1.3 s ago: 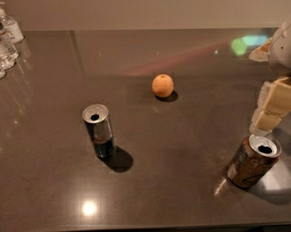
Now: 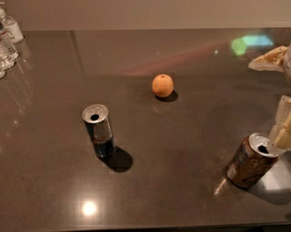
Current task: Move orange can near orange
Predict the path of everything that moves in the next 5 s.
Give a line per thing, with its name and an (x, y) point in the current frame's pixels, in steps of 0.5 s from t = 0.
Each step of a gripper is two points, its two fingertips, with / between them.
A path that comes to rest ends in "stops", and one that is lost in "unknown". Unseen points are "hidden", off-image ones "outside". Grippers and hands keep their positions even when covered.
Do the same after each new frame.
orange soda can: (253, 160) (253, 160) (253, 160) (253, 160) (253, 160) (252, 154) (251, 147) (247, 133) (236, 111) (224, 95) (213, 88)
robot gripper: (250, 65)/(275, 150) (243, 81)/(279, 168) (240, 95)/(281, 185) (239, 108)/(280, 195) (238, 119)/(271, 192) (238, 120)/(265, 178) (239, 120)/(258, 163) (237, 112)/(250, 144) (230, 90)/(237, 119) (221, 74)/(224, 102) (211, 68)/(212, 94)

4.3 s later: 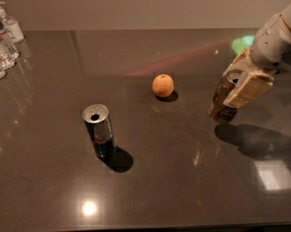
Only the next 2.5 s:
orange soda can: (227, 97) (217, 90) (208, 87) (203, 86) (199, 85) (195, 85)
robot gripper: (224, 76)/(228, 104) (214, 70)/(216, 97) (206, 67)/(207, 93) (200, 66)/(200, 91) (197, 66)/(197, 90) (193, 66)/(193, 89)

